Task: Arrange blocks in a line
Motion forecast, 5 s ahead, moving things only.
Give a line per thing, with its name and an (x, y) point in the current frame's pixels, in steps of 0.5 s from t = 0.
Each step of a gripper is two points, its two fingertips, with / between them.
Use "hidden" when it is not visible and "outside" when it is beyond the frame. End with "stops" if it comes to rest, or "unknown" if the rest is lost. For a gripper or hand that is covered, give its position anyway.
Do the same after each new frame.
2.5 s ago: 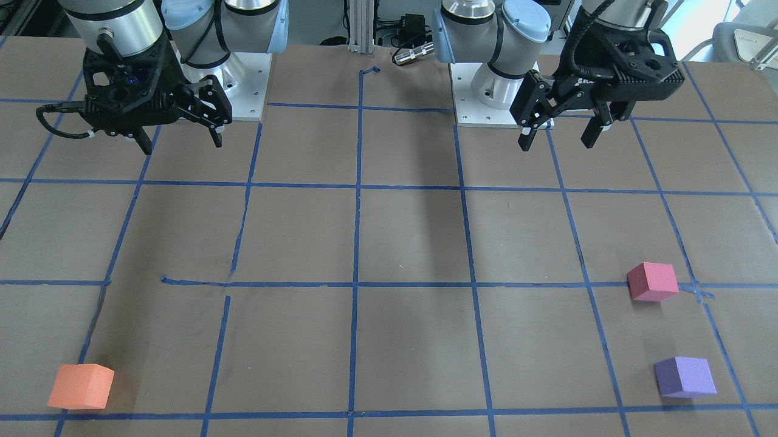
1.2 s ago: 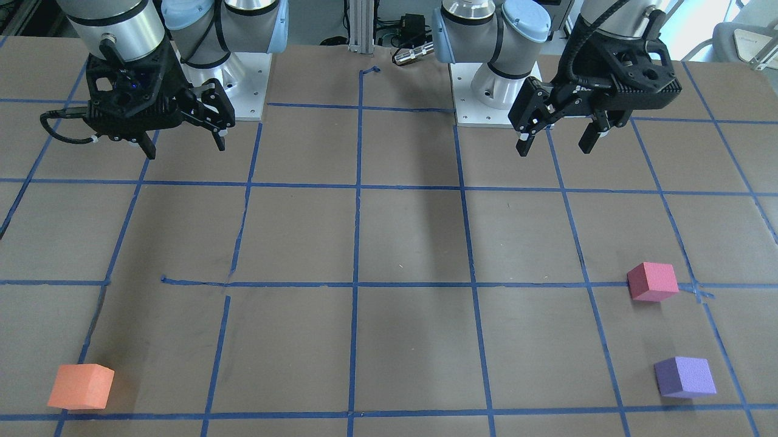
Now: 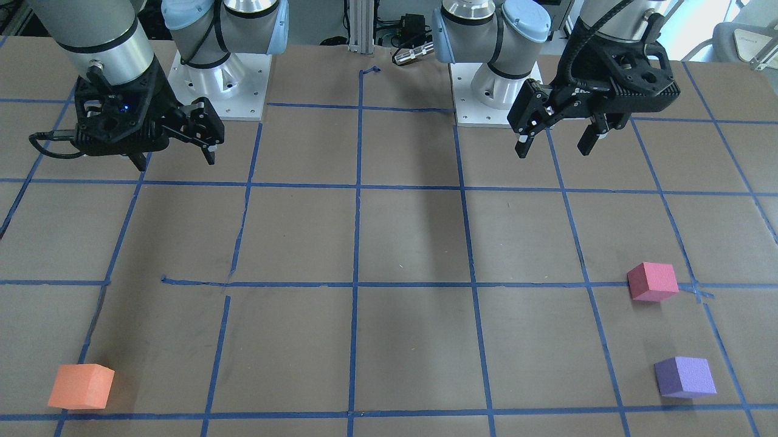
orange block: (81, 387) (81, 387) (81, 387) (81, 387) (81, 387) (81, 387) (81, 387) (85, 387) (120, 381) (177, 370) (263, 354)
robot's right gripper: (208, 162)/(145, 167) (162, 204)/(97, 208) (117, 265)/(53, 274) (110, 319)/(48, 329) (99, 346)/(39, 354) (98, 365)/(41, 372) (106, 377)/(52, 385) (101, 382)/(61, 388) (103, 384)/(67, 389) (207, 362)/(173, 363) (316, 345)/(285, 344)

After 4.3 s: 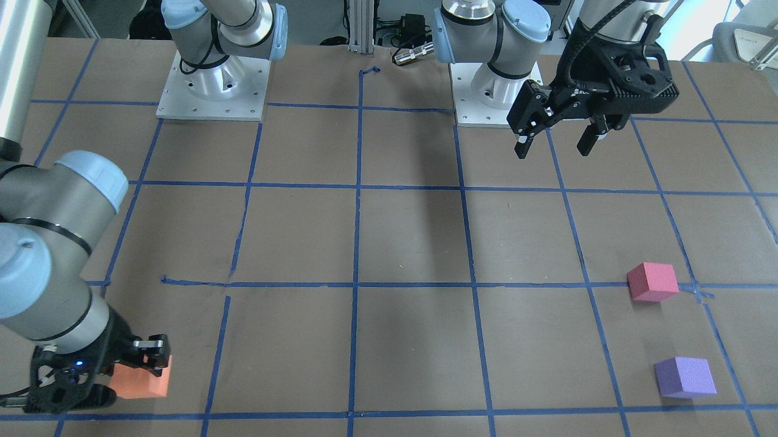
orange block: (140, 378) (225, 361) (311, 345) (357, 337) (366, 337) (375, 337) stops
robot's right gripper: (156, 370)/(121, 373) (274, 353)/(243, 352) (349, 340)/(320, 339) (381, 331)/(354, 332) (389, 332)/(362, 333) (400, 330)/(352, 331) (359, 324)/(305, 319) (242, 284)/(178, 285) (169, 235)/(96, 241) (150, 231)/(78, 239) (130, 222)/(57, 227)

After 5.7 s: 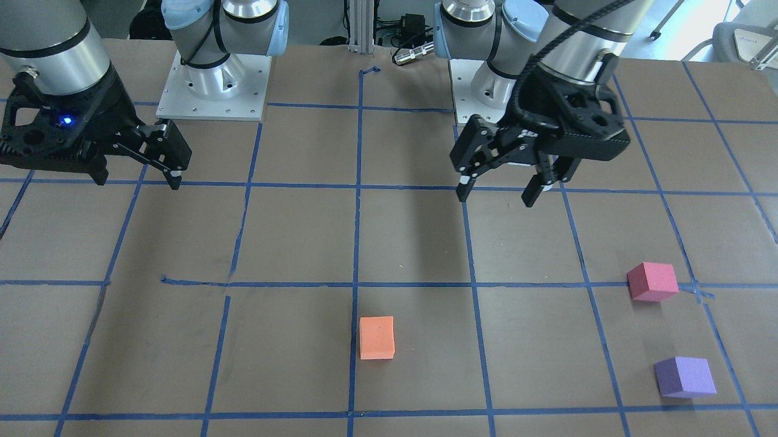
orange block: (377, 337) (377, 337) (377, 337) (377, 337) (377, 337) (377, 338) (389, 341) (480, 341) (613, 340) (722, 338) (707, 331)
robot's left gripper: (524, 202)/(464, 197) (429, 261)/(368, 258) (397, 299)/(343, 299) (389, 327)/(339, 325) (388, 337)/(339, 333) (400, 340)/(351, 338) (399, 338)/(357, 338) (475, 358)/(447, 362) (651, 353)/(624, 357) (728, 336)/(701, 337) (717, 324)/(691, 323)
robot's right gripper: (175, 185)/(107, 180) (196, 168)/(132, 168) (200, 162)/(136, 163) (198, 160)/(133, 163) (200, 152)/(135, 155) (215, 142)/(153, 147) (215, 139)/(153, 143) (210, 140)/(147, 143) stops

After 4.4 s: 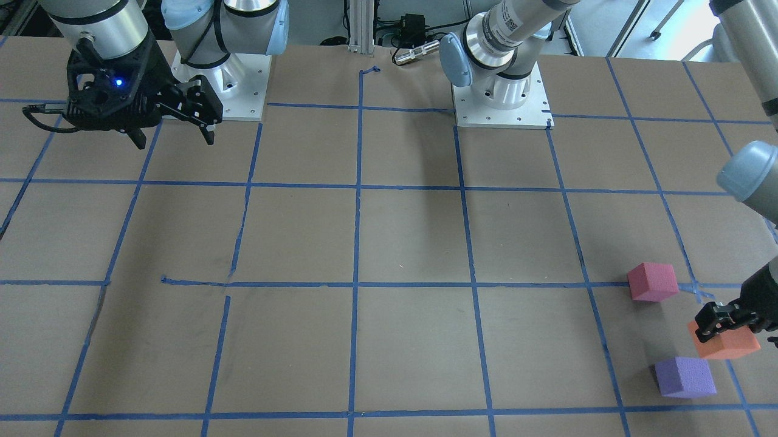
orange block: (725, 339) (709, 332) (694, 326) (679, 320) (671, 322) (667, 326) stops
robot's left gripper: (725, 339)/(697, 340) (720, 326)/(694, 325) (693, 316)/(669, 314) (681, 319)/(659, 320) (671, 322)/(650, 323) (666, 325)/(645, 325) (667, 332)/(644, 332) (672, 335)/(648, 334) stops
robot's right gripper: (209, 140)/(147, 144) (209, 140)/(146, 144) (202, 141)/(139, 143) (195, 141)/(130, 142) stops

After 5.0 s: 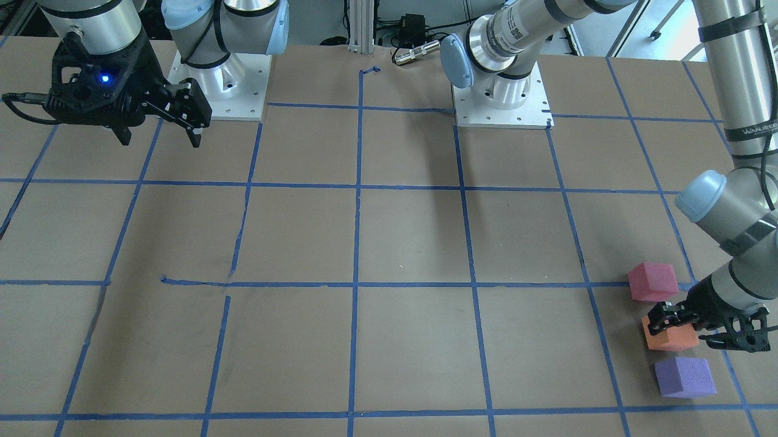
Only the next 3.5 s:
robot's left gripper: (674, 333)/(650, 332) (674, 334)/(651, 333) (688, 329)/(646, 327) (708, 267)/(655, 261) (644, 167)/(586, 165) (568, 141)/(507, 138) (564, 131)/(503, 127) (562, 133)/(501, 130)

